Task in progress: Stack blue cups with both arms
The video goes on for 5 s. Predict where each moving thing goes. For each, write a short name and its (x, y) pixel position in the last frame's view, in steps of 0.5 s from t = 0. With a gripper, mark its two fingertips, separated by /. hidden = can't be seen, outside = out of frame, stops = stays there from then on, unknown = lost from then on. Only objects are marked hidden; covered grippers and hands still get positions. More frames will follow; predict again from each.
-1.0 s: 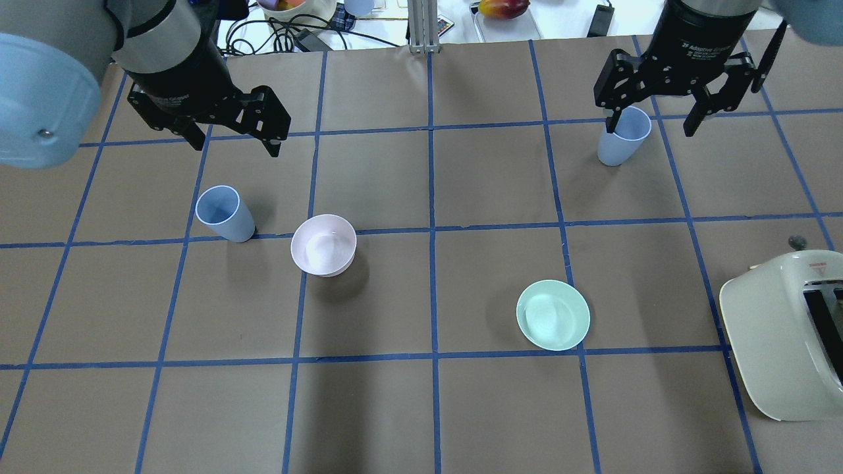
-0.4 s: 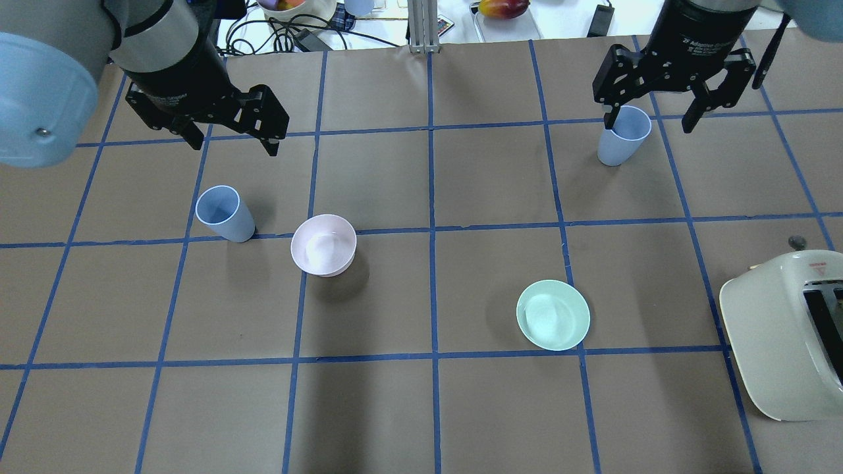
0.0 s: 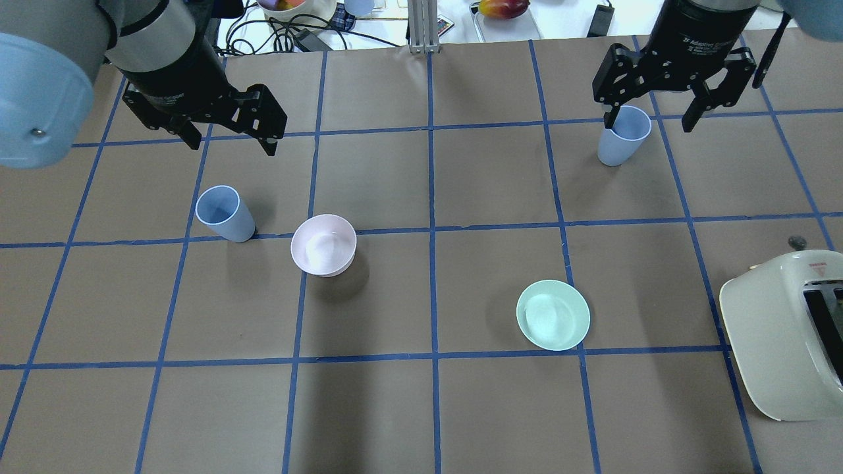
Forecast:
blue cup: (225, 213) (225, 213) (225, 213) (225, 213) (225, 213) (220, 212) (229, 169) (313, 136) (394, 132) (421, 141) (427, 142)
robot's left gripper: (202, 144)/(271, 149) (204, 146)/(272, 151) (189, 148)/(251, 150) (205, 174)/(256, 175) (212, 199)/(257, 199) (232, 207)/(244, 207) (247, 163)/(249, 163) (336, 128)/(339, 128) (414, 129)/(417, 129) (428, 134)/(439, 134) (376, 101)/(426, 100)
robot's right gripper: (609, 125)/(680, 128) (609, 126)/(680, 129) (610, 126)/(682, 129) (608, 131)/(678, 133) (615, 106)/(676, 102) (624, 90)/(677, 86) (624, 101)/(673, 98) (630, 117)/(677, 117) (627, 130)/(672, 130) (632, 139)/(661, 139) (644, 139)/(647, 139)

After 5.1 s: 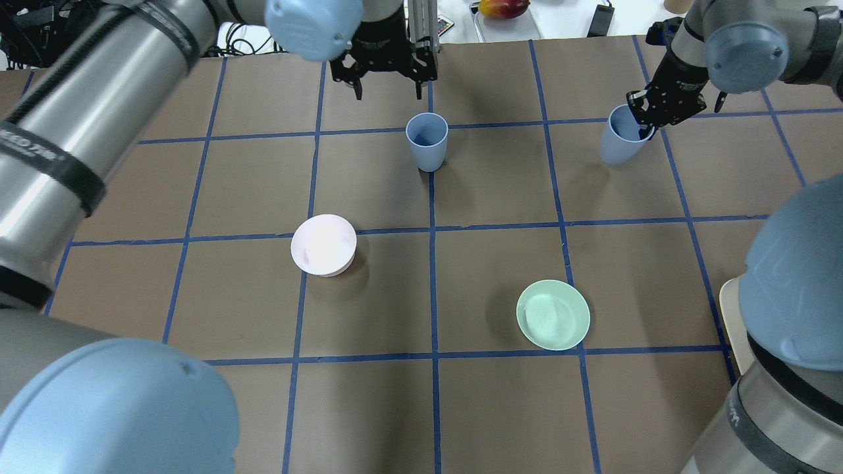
blue cup: (626, 133) (553, 120) (481, 107) (442, 104) (431, 107) (426, 113) (426, 115) (426, 118) stops
robot's left gripper: (362, 96)/(414, 94) (251, 97)/(318, 97) (230, 139)/(296, 137) (222, 132)/(287, 138) stops
robot's right gripper: (643, 137)/(645, 137) (594, 110)/(597, 111) (503, 106)/(506, 107) (459, 108)/(461, 109) (452, 117)/(454, 118) (444, 123)/(446, 124) (439, 117)/(453, 123) (447, 99)/(493, 115) (504, 88)/(558, 96) (574, 111)/(637, 115) (592, 147)/(659, 152)

